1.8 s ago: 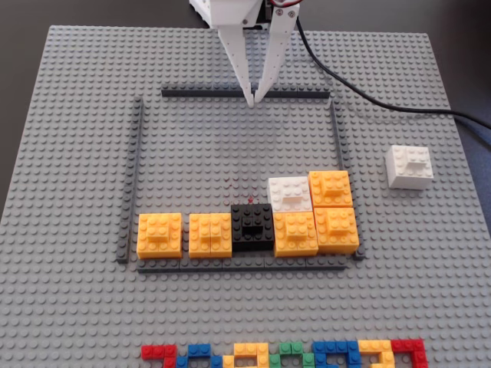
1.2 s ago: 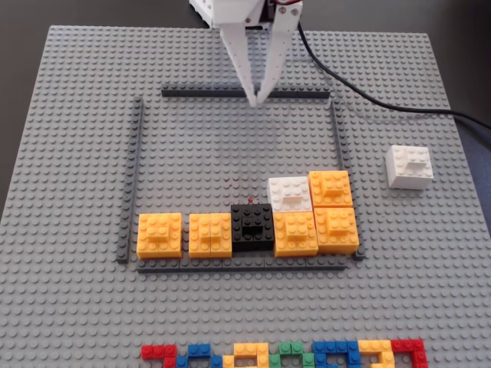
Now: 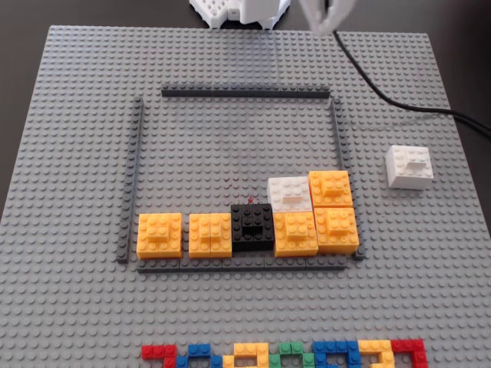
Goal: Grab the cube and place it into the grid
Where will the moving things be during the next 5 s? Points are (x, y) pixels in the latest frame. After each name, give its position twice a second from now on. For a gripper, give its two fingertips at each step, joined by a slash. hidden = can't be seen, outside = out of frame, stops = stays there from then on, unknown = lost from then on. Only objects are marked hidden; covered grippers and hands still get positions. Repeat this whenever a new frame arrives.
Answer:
white gripper: (319, 34)/(325, 32) (379, 64)/(384, 61) (417, 100)/(422, 96) (416, 132)/(432, 128) (408, 144)/(451, 143) (400, 157)/(470, 157) (399, 159)/(468, 159) (397, 158)/(466, 161) (396, 156)/(466, 159) (397, 155)/(467, 158) (402, 155)/(472, 156)

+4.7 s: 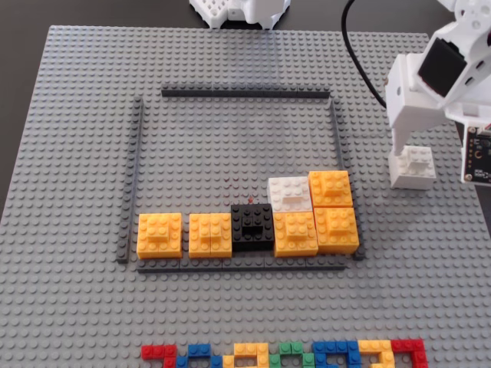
white brick cube: (412, 167) (412, 167) (416, 169) (415, 169) (414, 169) (411, 171) (408, 155) (402, 111) (349, 84) (265, 115) (235, 162)
white gripper: (397, 155)/(468, 157) (405, 156)/(474, 155) (410, 162)/(472, 162) (409, 163)/(455, 163) (408, 164)/(439, 165) (404, 164)/(431, 163) (401, 146)/(428, 144) (391, 97)/(422, 94) (336, 65)/(369, 62) (251, 96)/(284, 96) (221, 146)/(252, 146)

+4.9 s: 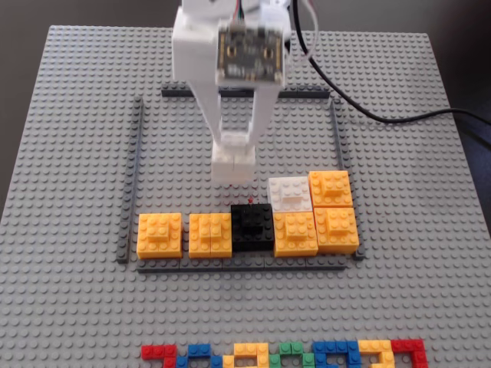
white brick cube: (233, 160) (240, 170) (249, 173) (250, 182) (252, 190) (252, 195) stops
white gripper: (219, 144)/(251, 144) (226, 156)/(257, 156) (235, 159)/(265, 159) (236, 171)/(267, 171) (238, 182)/(268, 182) (238, 190)/(272, 190) (236, 193)/(279, 193) (236, 193)/(279, 193) (232, 193)/(275, 193) (231, 176)/(277, 175) (261, 78)/(281, 78)

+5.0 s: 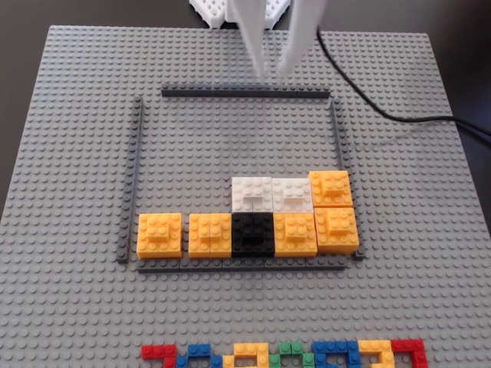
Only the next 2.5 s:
white gripper: (261, 78)/(281, 78) outside outside outside (254, 104)/(259, 102) (259, 108)/(265, 106)

